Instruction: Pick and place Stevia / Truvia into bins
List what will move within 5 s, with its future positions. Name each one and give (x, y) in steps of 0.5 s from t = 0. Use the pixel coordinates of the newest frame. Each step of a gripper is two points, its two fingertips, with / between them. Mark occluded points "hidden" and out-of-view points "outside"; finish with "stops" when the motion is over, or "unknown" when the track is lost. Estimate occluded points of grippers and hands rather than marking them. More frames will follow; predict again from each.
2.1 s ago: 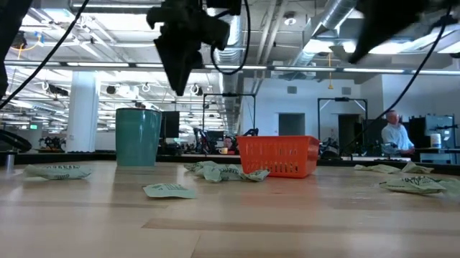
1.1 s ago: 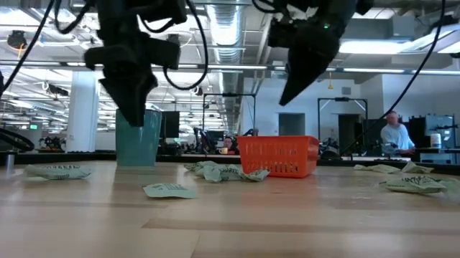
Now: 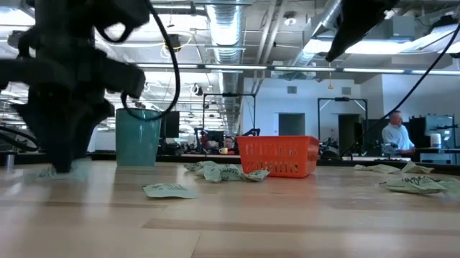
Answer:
pale green sweetener packet: (60, 171) (65, 171) (70, 170) (71, 170) (70, 169) (85, 161) (147, 126) (191, 119) (230, 118) (269, 118) hidden
robot's left gripper: (72, 171)/(59, 174) (76, 177)/(65, 180) (91, 167)/(84, 170) (83, 177)/(76, 180) (91, 178)/(84, 181) (94, 177)/(93, 177) (155, 133)/(155, 133) (269, 65)/(269, 65) (278, 106)/(278, 106) (277, 108)/(278, 108) (270, 103)/(270, 101)
robot's right gripper: (330, 57)/(328, 60) (350, 38)/(348, 41) (352, 34)/(350, 37) (352, 34)/(350, 37) (352, 34)/(350, 37) (352, 34)/(350, 37) (366, 38)/(365, 40) (403, 39)/(401, 44) outside outside outside

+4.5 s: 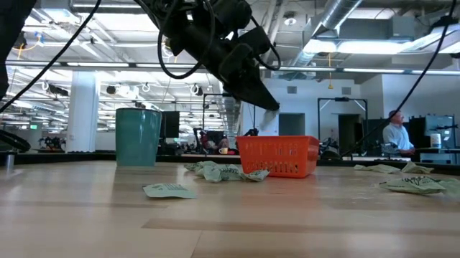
pale green sweetener packet: hidden hidden hidden hidden hidden hidden hidden (339, 72) (294, 96) hidden hidden
robot's left gripper: (277, 108)/(278, 108) (270, 103)/(270, 101) (270, 97)/(270, 95) (270, 98)/(269, 95) (270, 98)/(270, 96) (262, 106)/(262, 104) (210, 107)/(207, 104) (167, 125)/(163, 126) (188, 137)/(184, 140) (192, 141)/(187, 143) (193, 141)/(188, 144)
robot's right gripper: outside outside outside outside outside outside outside (324, 68)/(324, 68) (286, 98)/(286, 98) (278, 116)/(279, 117) (314, 94)/(314, 99)

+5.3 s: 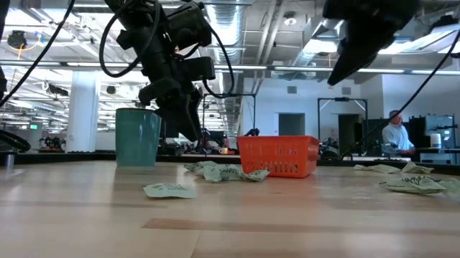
pale green sweetener packet: (197, 167) (197, 167) (197, 167) (193, 168) (209, 143) (256, 129) hidden hidden hidden hidden hidden
robot's left gripper: (201, 138)/(195, 141) (199, 163)/(193, 170) (195, 172)/(189, 175) (193, 172)/(192, 172) (209, 140)/(209, 140) (275, 111)/(275, 111) (282, 122)/(283, 122) (270, 124)/(270, 123) (259, 111)/(259, 109) (249, 117)/(248, 117) (229, 125)/(228, 127)
robot's right gripper: (332, 80)/(330, 84) (350, 44)/(348, 49) (353, 41)/(351, 47) (354, 41)/(352, 47) (394, 62)/(392, 68) (451, 105)/(445, 108) (444, 116)/(439, 118) (442, 118)/(433, 122) (433, 159)/(424, 159) (430, 196)/(420, 191) (415, 192)/(411, 189)

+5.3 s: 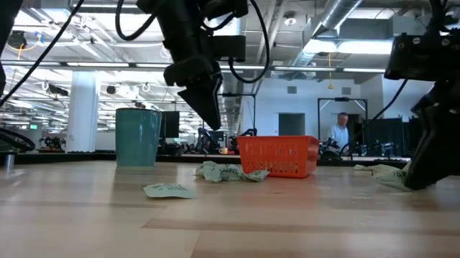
pale green sweetener packet: (404, 180) (354, 95) (297, 93) (281, 105) hidden hidden hidden hidden hidden hidden hidden
pale green sweetener packet: (213, 168) (213, 168) (213, 168) (213, 168) (213, 168) (213, 168) (213, 168) (213, 168) (213, 168) (216, 166) (232, 110)
robot's left gripper: (219, 127)/(217, 129) (204, 132)/(200, 136) (199, 144)/(196, 149) (201, 143)/(199, 148) (203, 143)/(200, 147) (208, 144)/(206, 149) (213, 158)/(211, 162) (203, 167)/(200, 171) (205, 166)/(203, 170) (206, 166)/(206, 166) (219, 101)/(219, 101)
robot's right gripper: (407, 184)/(407, 184) (356, 100)/(356, 100) (300, 96)/(300, 96) (284, 108)/(284, 108) (284, 110)/(285, 111) (342, 98)/(341, 99) (393, 99)/(393, 100) (392, 98)/(392, 100) (391, 98)/(391, 99) stops

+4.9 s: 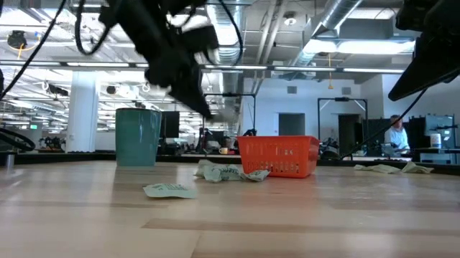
pale green sweetener packet: (224, 116) (264, 87) (270, 105) hidden hidden hidden hidden hidden hidden hidden hidden
pale green sweetener packet: (385, 169) (385, 169) (385, 169) (385, 169) (385, 169) (385, 169) (385, 169) (385, 169) (383, 168) (364, 153) (318, 109)
robot's left gripper: (212, 118)/(212, 118) (253, 94)/(254, 94) (260, 110)/(260, 110) (263, 105)/(264, 104) (249, 82)/(249, 79) (244, 85)/(243, 83) (247, 82)/(246, 79) (246, 83)/(245, 81) (246, 83)/(245, 81) (241, 89)/(241, 88) (222, 110)/(220, 109)
robot's right gripper: (391, 98)/(391, 99) (386, 96)/(388, 98) (371, 106)/(375, 107) (363, 122)/(368, 122) (366, 133)/(373, 133) (382, 138)/(396, 137) (383, 154)/(400, 154) (380, 167)/(396, 168) (379, 173)/(390, 173) (367, 158)/(368, 158) (314, 102)/(315, 103)

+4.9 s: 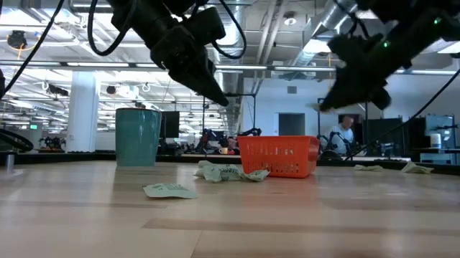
pale green sweetener packet: (321, 108) (306, 111) hidden hidden hidden hidden hidden hidden hidden hidden hidden
pale green sweetener packet: (213, 167) (213, 167) (213, 167) (214, 167) (216, 167) (226, 160) (248, 142) (269, 125) (282, 125) (282, 143) hidden
robot's left gripper: (227, 104)/(225, 102) (208, 136)/(206, 137) (202, 141)/(200, 143) (212, 161)/(210, 168) (208, 169)/(208, 171) (209, 160)/(209, 160) (217, 96)/(217, 96) (261, 106)/(261, 106) (266, 127)/(266, 127) (264, 137)/(264, 138) (257, 128)/(257, 128)
robot's right gripper: (320, 110)/(321, 111) (301, 111)/(301, 111) (298, 112)/(300, 115) (296, 110)/(299, 114) (296, 109)/(299, 113) (296, 109)/(299, 113) (298, 96)/(302, 99) (327, 110)/(334, 113) (377, 135)/(387, 136) (391, 143)/(401, 142) (408, 160)/(425, 158)

